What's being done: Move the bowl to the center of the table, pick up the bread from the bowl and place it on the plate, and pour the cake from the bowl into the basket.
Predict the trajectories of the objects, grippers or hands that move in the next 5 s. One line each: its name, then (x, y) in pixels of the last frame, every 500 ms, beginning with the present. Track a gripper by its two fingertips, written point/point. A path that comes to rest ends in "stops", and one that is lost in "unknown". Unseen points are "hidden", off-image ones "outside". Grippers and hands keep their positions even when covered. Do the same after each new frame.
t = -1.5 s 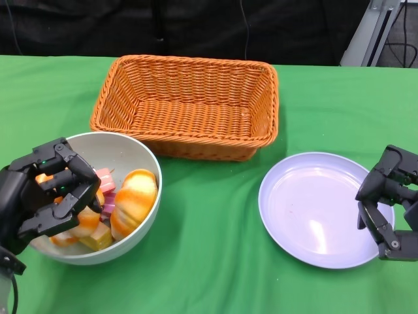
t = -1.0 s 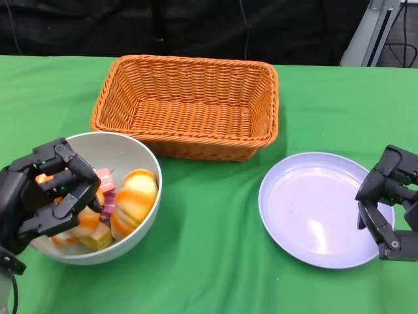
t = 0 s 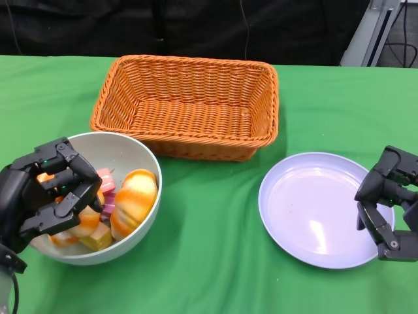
pale grey bowl: (86, 198) (86, 198) (86, 198) (86, 198) (86, 198) (86, 198) (95, 203) (104, 207) (114, 212) (125, 217) (147, 220)
ring-shaped bread: (66, 206) (66, 206) (66, 206) (66, 206) (66, 206) (66, 206) (74, 210) (83, 215) (91, 219) (103, 224) (124, 227)
oblong croissant bread: (134, 205) (134, 205) (134, 205) (134, 205) (134, 205) (134, 205) (143, 210) (152, 214) (161, 219) (173, 225) (194, 230)
pink cake slice: (95, 182) (95, 182) (95, 182) (95, 182) (95, 182) (95, 182) (103, 186) (111, 190) (119, 194) (130, 198) (150, 202)
yellow cake slice: (91, 231) (91, 231) (91, 231) (91, 231) (91, 231) (91, 231) (99, 236) (108, 241) (116, 247) (127, 252) (147, 255)
purple cake slice: (107, 204) (107, 204) (107, 204) (107, 204) (107, 204) (107, 204) (116, 208) (124, 212) (133, 216) (144, 221) (164, 224)
left gripper: (96, 183)/(99, 182) (96, 183)/(99, 182) (96, 183)/(99, 182) (96, 183)/(99, 182) (27, 137)/(24, 103) (34, 172)/(21, 127) (45, 176)/(35, 140) (56, 181)/(48, 154) (67, 185)/(62, 167) (78, 182)/(73, 172) (99, 180)/(94, 174)
right gripper: (359, 203)/(356, 198) (359, 203)/(356, 198) (359, 203)/(356, 198) (359, 203)/(356, 198) (359, 201)/(356, 197) (355, 203)/(351, 198) (355, 203)/(351, 198) (355, 204)/(351, 199) (355, 204)/(351, 200) (351, 205)/(349, 200) (347, 206)/(345, 200)

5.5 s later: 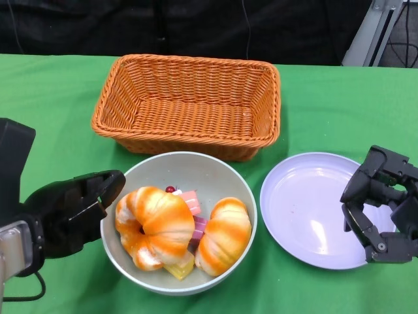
pale grey bowl: (179, 223) (197, 224) stops
ring-shaped bread: (155, 227) (172, 224) stops
oblong croissant bread: (224, 236) (239, 241) stops
pink cake slice: (180, 204) (199, 205) stops
yellow cake slice: (173, 257) (187, 256) stops
purple cake slice: (194, 228) (210, 230) stops
left gripper: (123, 177)/(120, 173) (137, 170)/(133, 167) (120, 168)/(111, 155) (105, 170)/(95, 124) (114, 194)/(127, 121) (142, 234)/(182, 153) (175, 248)/(221, 170) (177, 266)/(225, 199) (179, 257)/(223, 192) (181, 242)/(219, 175) (184, 227)/(215, 159)
right gripper: (344, 206)/(342, 200) (343, 206)/(341, 200) (343, 207)/(340, 201) (342, 207)/(340, 201) (339, 207)/(337, 201) (333, 206)/(331, 201) (330, 206)/(329, 201) (329, 206)/(328, 201) stops

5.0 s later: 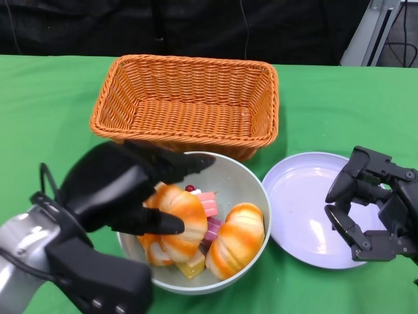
pale grey bowl: (194, 223) (194, 223) (194, 223) (194, 223) (194, 223) (194, 223) (194, 223) (194, 223) (194, 223) (192, 224) (184, 223)
ring-shaped bread: (170, 223) (170, 223) (170, 223) (170, 223) (170, 223) (170, 223) (170, 224) (170, 227) (169, 231) (168, 232) (161, 234)
oblong croissant bread: (236, 241) (236, 241) (236, 241) (236, 241) (236, 241) (236, 241) (236, 241) (236, 241) (236, 243) (234, 243) (225, 243)
pink cake slice: (196, 205) (196, 205) (196, 205) (196, 205) (196, 205) (196, 205) (196, 205) (196, 205) (196, 205) (193, 205) (184, 205)
left gripper: (184, 227)/(215, 159) (137, 167)/(155, 140) (88, 164)/(108, 159) (80, 160)/(95, 158) (84, 163)/(97, 161) (87, 162)/(99, 159) (88, 158)/(99, 154) (86, 156)/(97, 152) (72, 145)/(83, 139) (65, 139)/(76, 134) (65, 138)/(77, 133)
right gripper: (326, 207)/(327, 201) (319, 209)/(314, 198) (300, 216)/(285, 194) (244, 226)/(202, 175) (208, 220)/(159, 175) (206, 234)/(158, 200) (210, 250)/(160, 223) (201, 249)/(149, 225) (207, 250)/(154, 226) (201, 253)/(150, 228) (180, 254)/(133, 230)

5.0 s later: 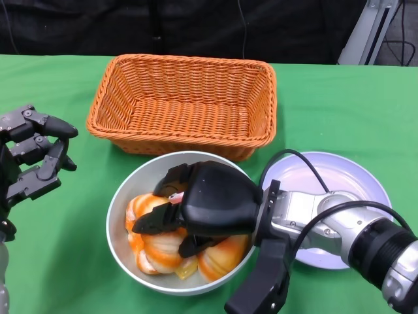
ring-shaped bread: (161, 234) (162, 232) (156, 219) (161, 201) (189, 193) (224, 182) (259, 175) (291, 173) (308, 191) (312, 204) (313, 197)
left gripper: (65, 138)/(77, 133) (65, 138)/(77, 133) (66, 139)/(78, 134) (67, 141)/(79, 136) (68, 144)/(78, 138) (68, 147)/(77, 140) (67, 149)/(76, 142) (67, 150)/(76, 144) stops
right gripper: (180, 254)/(133, 230) (181, 252)/(139, 230) (180, 237)/(138, 214) (190, 220)/(148, 196) (220, 215)/(179, 186) (254, 207)/(220, 174) (287, 204)/(261, 167) (317, 204)/(297, 166) (331, 219)/(312, 182) (335, 229)/(315, 193) (339, 227)/(316, 188)

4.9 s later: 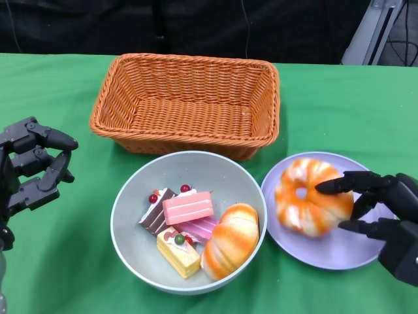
ring-shaped bread: (313, 197) (310, 196) (307, 195) (307, 197) (314, 208) stops
left gripper: (69, 151)/(78, 145) (71, 152)/(79, 146) (73, 153)/(81, 147) (74, 153)/(82, 147) (74, 153)/(82, 148) (74, 154)/(82, 148) (78, 157)/(86, 152) (84, 160)/(92, 154) (88, 158)/(96, 154) (89, 156)/(97, 151) (89, 155)/(99, 150)
right gripper: (339, 225)/(316, 188) (338, 234)/(314, 189) (337, 243)/(312, 190) (337, 249)/(311, 189) (337, 247)/(311, 182) (327, 230)/(296, 169) (291, 229)/(241, 165) (266, 217)/(207, 174) (256, 209)/(202, 179) (253, 238)/(199, 216) (246, 250)/(192, 229)

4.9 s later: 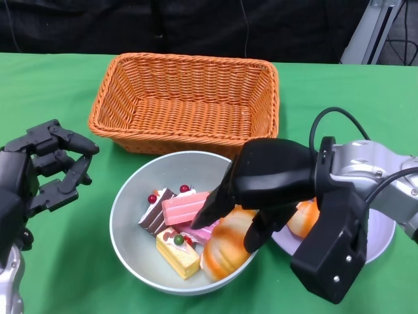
oblong croissant bread: (230, 241) (230, 241) (230, 246) (232, 247) (225, 246) (219, 246) (213, 243) (209, 234) (208, 229) (210, 230) (209, 233)
pink cake slice: (187, 206) (187, 206) (187, 208) (187, 209) (181, 210) (178, 210) (178, 210) (178, 209) (178, 207) (179, 213) (180, 215)
purple cake slice: (198, 231) (198, 231) (196, 231) (196, 232) (190, 232) (187, 232) stops
left gripper: (89, 155)/(99, 150) (89, 154)/(99, 149) (90, 154)/(101, 149) (91, 155)/(102, 150) (93, 153)/(104, 148) (93, 152)/(104, 147) (93, 155)/(104, 150) (93, 158)/(104, 153) (94, 159)/(105, 155) (92, 163)/(106, 158) (92, 164)/(104, 158)
right gripper: (246, 249)/(192, 227) (243, 254)/(192, 236) (248, 260)/(201, 242) (253, 262)/(208, 244) (240, 258)/(200, 241) (228, 255)/(193, 240) (215, 250)/(185, 238) (203, 233)/(175, 224) (198, 216)/(171, 209) (195, 200)/(157, 185) (227, 204)/(183, 184)

